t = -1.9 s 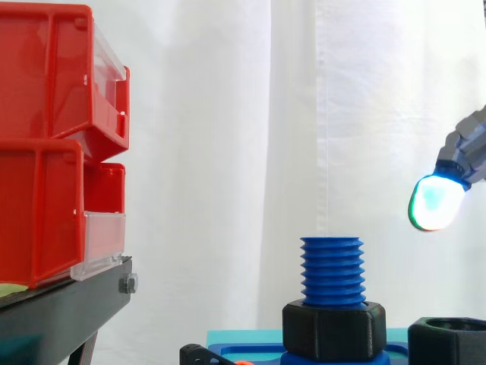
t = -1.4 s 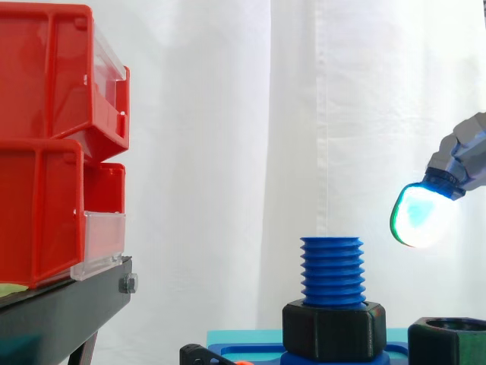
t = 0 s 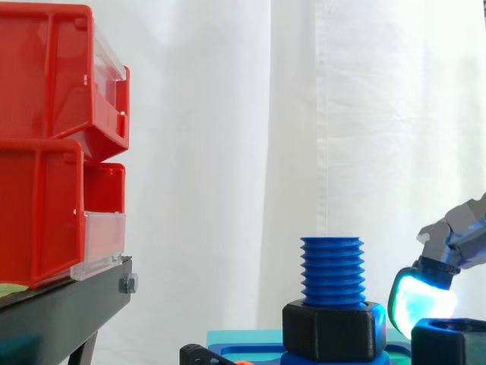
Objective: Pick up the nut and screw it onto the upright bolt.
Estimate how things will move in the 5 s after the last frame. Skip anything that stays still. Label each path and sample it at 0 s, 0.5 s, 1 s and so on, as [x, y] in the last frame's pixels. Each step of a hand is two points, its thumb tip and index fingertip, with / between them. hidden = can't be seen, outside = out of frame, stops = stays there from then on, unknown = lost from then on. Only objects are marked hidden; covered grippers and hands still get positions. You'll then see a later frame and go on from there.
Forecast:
black hex nut: [455, 344] [456, 345] [458, 342] [456, 249] [387, 184] [317, 119] [318, 182] [334, 220] [332, 223] stops
five-fingered robot hand: [484, 323]/[415, 335] [484, 331]/[419, 341] [484, 327]/[419, 339] [484, 236]/[409, 256] [416, 163]/[339, 202] [346, 90]/[269, 147] [348, 158]/[265, 198] [363, 194]/[280, 229] [360, 196]/[282, 235] [358, 197]/[285, 242] [357, 196]/[284, 239]

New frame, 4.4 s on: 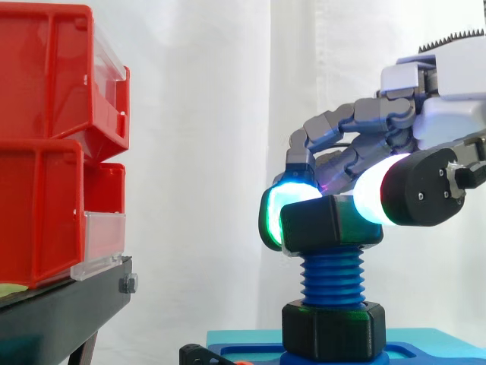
black hex nut: [332, 224] [332, 224] [332, 224] [334, 225] [336, 232] [336, 235] [336, 233] [333, 232] stops
five-fingered robot hand: [358, 197]/[286, 243] [357, 196]/[284, 239] [356, 196]/[282, 236] [357, 196]/[280, 233] [360, 200]/[279, 234] [363, 203]/[280, 235] [364, 205]/[282, 238] [361, 198]/[270, 230] [344, 131]/[250, 209] [353, 45]/[225, 162] [374, 0]/[216, 148]

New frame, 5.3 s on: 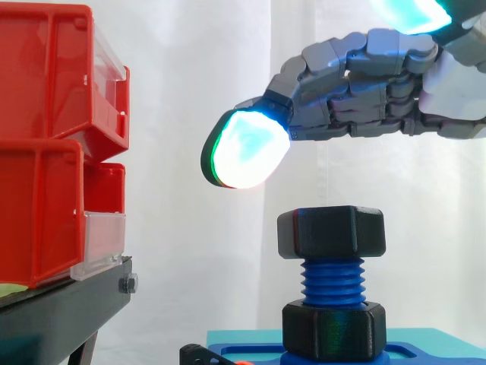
five-fingered robot hand: [376, 0]/[228, 181] [377, 21]/[245, 211] [376, 46]/[252, 215] [374, 67]/[258, 218] [371, 79]/[268, 222] [367, 88]/[285, 228] [367, 110]/[300, 234] [367, 116]/[310, 230] [366, 93]/[276, 206] [378, 78]/[263, 205] [390, 64]/[249, 204]

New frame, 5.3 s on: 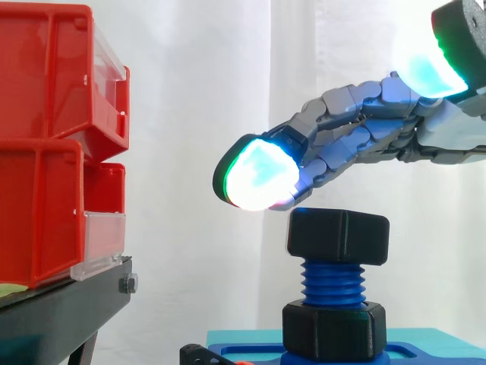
black hex nut: [338, 236] [338, 236] [339, 240] [330, 243] [330, 243] [330, 243] [330, 243] [330, 243] [330, 244] [333, 245] [333, 249]
five-fingered robot hand: [397, 55]/[241, 203] [409, 91]/[254, 224] [402, 110]/[275, 234] [400, 141]/[330, 247] [395, 130]/[298, 226] [394, 96]/[262, 189] [404, 81]/[257, 189] [415, 72]/[257, 198] [394, 123]/[243, 234] [387, 124]/[246, 236] [383, 140]/[284, 249]

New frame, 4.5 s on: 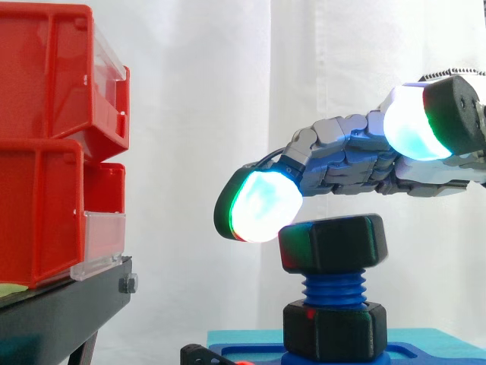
black hex nut: [333, 245] [333, 249] [334, 253] [334, 253] [334, 253] [333, 254] [333, 255] [333, 255] [333, 255] [334, 256] [337, 256]
five-fingered robot hand: [387, 124]/[246, 236] [383, 140]/[284, 249] [380, 156]/[321, 262] [376, 130]/[257, 225] [378, 144]/[244, 245] [370, 160]/[257, 258] [359, 176]/[294, 270] [356, 159]/[287, 261] [361, 143]/[246, 245] [366, 155]/[256, 266] [365, 172]/[282, 274]

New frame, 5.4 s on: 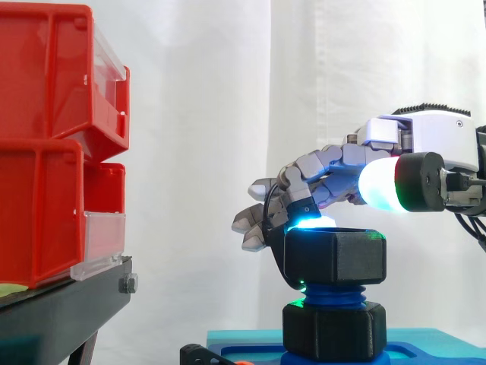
five-fingered robot hand: [362, 183]/[310, 282] [361, 167]/[239, 242] [371, 151]/[230, 252] [371, 166]/[250, 272] [366, 185]/[279, 277] [366, 181]/[291, 273] [366, 168]/[243, 249] [364, 183]/[227, 280] [361, 185]/[255, 279] [358, 187]/[283, 279] [355, 176]/[266, 255]

